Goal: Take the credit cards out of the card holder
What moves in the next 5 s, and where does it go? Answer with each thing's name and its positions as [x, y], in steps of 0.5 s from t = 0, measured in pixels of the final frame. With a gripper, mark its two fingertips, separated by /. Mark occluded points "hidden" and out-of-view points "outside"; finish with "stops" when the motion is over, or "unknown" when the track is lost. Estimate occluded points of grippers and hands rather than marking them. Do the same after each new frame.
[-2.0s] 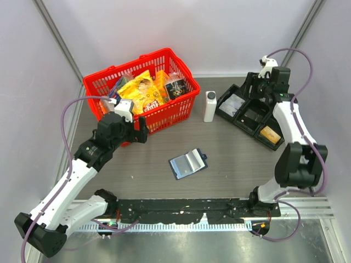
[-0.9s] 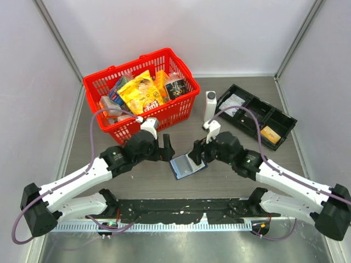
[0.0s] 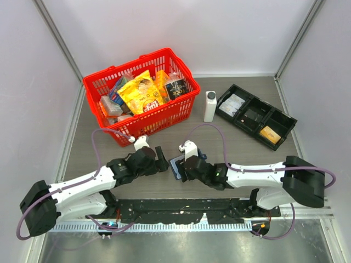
robot's left gripper: [153, 168]/[168, 164] [155, 169]/[171, 165] [160, 167]/[175, 163] [177, 160]/[180, 159] [180, 163]/[181, 163] [181, 164]/[181, 164] [176, 163]/[178, 163] stops
robot's right gripper: [179, 171]/[191, 164] [181, 172]/[191, 167] [187, 167]/[191, 166] [188, 167]/[191, 167] [189, 166]/[195, 165] [203, 157]/[212, 157] [188, 157]/[194, 155] [186, 161]/[192, 160] [185, 165]/[190, 164] [184, 164]/[187, 164] [183, 163]/[185, 163]

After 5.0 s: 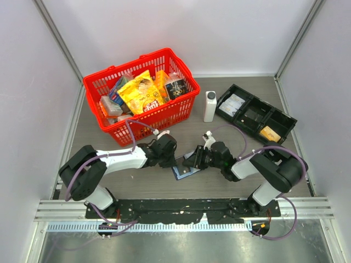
black credit card: [183, 166] [184, 166] [185, 166] [186, 167] [185, 168] [185, 168] [187, 167] [192, 159] [201, 146] [215, 137] [221, 133]
robot's left gripper: [176, 165]/[176, 165] [176, 165]/[176, 165] [176, 165]/[176, 165] [177, 160]/[177, 160] [179, 166]/[179, 166] [178, 167]/[178, 167] [178, 167]/[178, 167] [177, 166]/[177, 166] [180, 160]/[182, 160] [185, 136]/[199, 135] [206, 135]/[215, 136]
robot's right gripper: [183, 163]/[185, 163] [180, 163]/[181, 163] [185, 163]/[186, 164] [185, 166]/[186, 167] [185, 167]/[186, 168] [186, 165]/[187, 166] [189, 165]/[189, 165] [195, 161]/[195, 162] [204, 143]/[204, 143] [220, 134]/[220, 134] [224, 132]/[224, 132]

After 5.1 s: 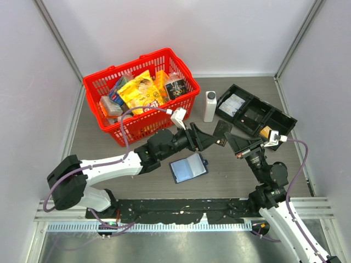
black credit card: [222, 133] [223, 133] [207, 138] [198, 153] [197, 159] [197, 155] [219, 135] [244, 120] [257, 118] [253, 118] [250, 120]
robot's left gripper: [210, 137]/[217, 138] [220, 139]/[220, 139] [201, 141]/[201, 141] [190, 156]/[190, 156] [192, 161]/[192, 161] [188, 145]/[191, 158] [123, 107]/[145, 112] [84, 113]/[108, 108] [72, 114]/[96, 105] [64, 117]/[87, 106] [54, 123]/[76, 110]
robot's right gripper: [225, 132]/[225, 132] [226, 132]/[226, 132] [221, 137]/[226, 136] [208, 157]/[213, 149] [205, 158]/[206, 152] [204, 155]/[204, 154] [215, 133]/[215, 132] [255, 119]/[256, 120] [253, 113]/[253, 113] [254, 113]/[262, 118] [287, 93]/[304, 104]

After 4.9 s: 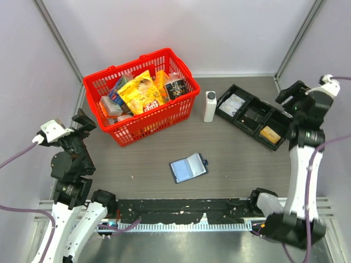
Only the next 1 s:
robot's left gripper: [57, 120]/[80, 107] [50, 138]/[70, 124] [66, 138]/[86, 126]
robot's right gripper: [282, 92]/[297, 102] [285, 117]/[305, 127] [282, 125]/[299, 136]

